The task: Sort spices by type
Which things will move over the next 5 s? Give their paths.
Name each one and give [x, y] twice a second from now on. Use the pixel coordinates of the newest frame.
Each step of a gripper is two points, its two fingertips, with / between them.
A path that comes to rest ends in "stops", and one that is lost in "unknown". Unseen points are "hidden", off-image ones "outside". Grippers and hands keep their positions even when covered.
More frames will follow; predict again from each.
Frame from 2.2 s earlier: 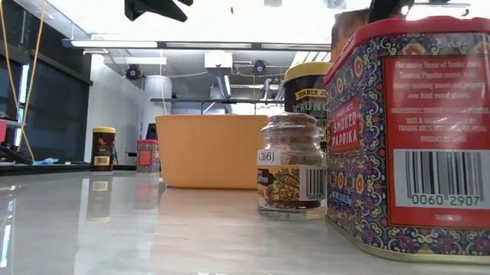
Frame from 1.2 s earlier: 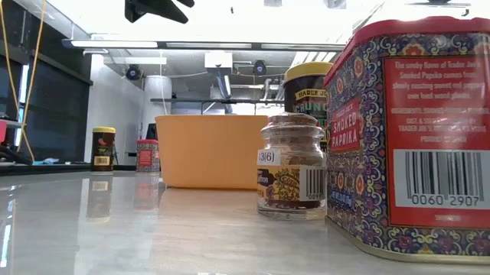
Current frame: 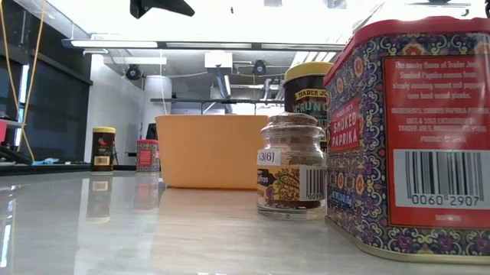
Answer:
orange taco mix packet: hidden hidden hidden hidden hidden hidden hidden hidden hidden [93, 32] [228, 32]
robot's left gripper: [194, 13]/outside [194, 13]/outside [194, 13]/outside [194, 11]/outside outside outside outside outside outside outside outside
robot's right gripper: outside outside outside outside outside outside outside/[391, 2] outside/[391, 2] outside/[391, 2] outside outside

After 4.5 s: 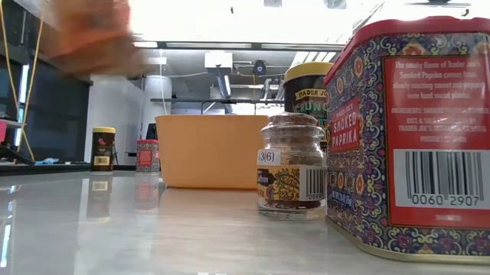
orange taco mix packet: [93, 32] [228, 32] [335, 32] hidden hidden hidden hidden hidden hidden hidden hidden
robot's left gripper: outside outside [343, 43]/[343, 43] [351, 69]/[351, 69] [345, 69]/[352, 59] outside outside outside outside outside outside
robot's right gripper: outside outside outside outside outside outside [378, 106]/[383, 115] [360, 169]/[371, 172] [362, 186]/[374, 187] [353, 166]/[363, 169] [371, 185]/[381, 185]

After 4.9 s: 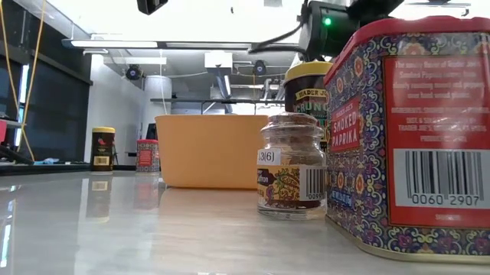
orange taco mix packet: hidden hidden hidden hidden hidden [357, 18] [345, 27] [329, 32] [315, 32] [311, 30] [312, 29]
robot's left gripper: outside outside outside outside outside outside [296, 5]/outside [304, 28]/outside [292, 26]/[292, 25] [301, 11]/[301, 11] [300, 13]/[300, 13]
robot's right gripper: [367, 178]/[377, 179] [376, 197]/[382, 195] [372, 154]/[372, 154] [401, 18]/[401, 18] outside [368, 4]/[368, 4] [340, 19]/[340, 19] [334, 21]/[334, 21] outside outside outside/[305, 8]

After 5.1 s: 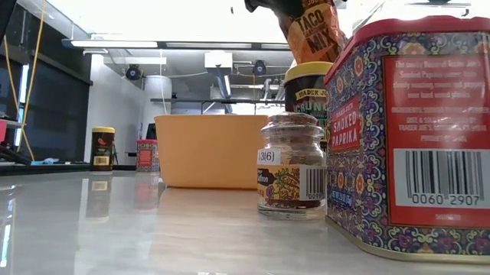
orange taco mix packet: [312, 29] [322, 21] [380, 5] hidden hidden hidden hidden hidden hidden hidden hidden
robot's left gripper: [300, 12]/[300, 12] outside outside outside outside outside outside outside outside outside outside
robot's right gripper: outside/[304, 5] outside outside outside outside outside outside outside outside outside outside

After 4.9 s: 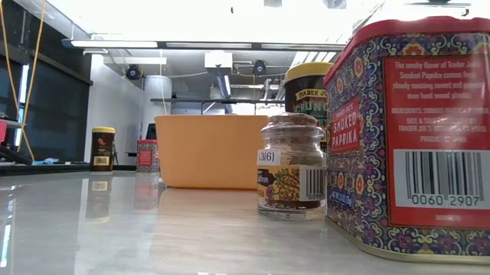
robot's left gripper: outside outside [204, 11]/outside [198, 50]/[209, 34] [204, 71]/[211, 56] [202, 71]/[208, 55] stops
robot's right gripper: outside [334, 29]/[354, 49] [360, 95]/[385, 96] [359, 114]/[382, 113] [358, 113]/[380, 112] [361, 120]/[391, 119] [368, 126]/[398, 125] [367, 140]/[397, 137] [368, 150]/[398, 146] [374, 149]/[392, 147] [347, 117]/[363, 116]

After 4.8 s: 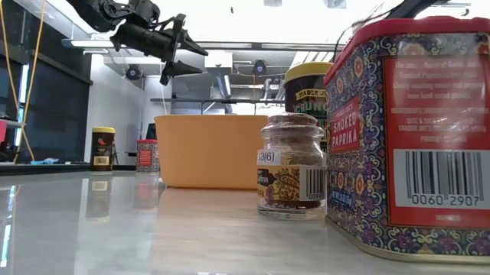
robot's left gripper: [203, 71]/[208, 55] [200, 72]/[205, 57] [200, 72]/[206, 57] [200, 72]/[206, 57] [200, 72]/[206, 57] [197, 70]/[203, 56] [134, 97]/[146, 96] [109, 109]/[109, 109] [100, 124]/[100, 124] [99, 128]/[99, 128] [162, 125]/[162, 125]
robot's right gripper: [367, 140]/[385, 137] [298, 92]/[312, 97] [269, 114]/[281, 117] [272, 131]/[284, 132] [267, 130]/[283, 131] [258, 104]/[272, 108] [254, 79]/[267, 85] stops

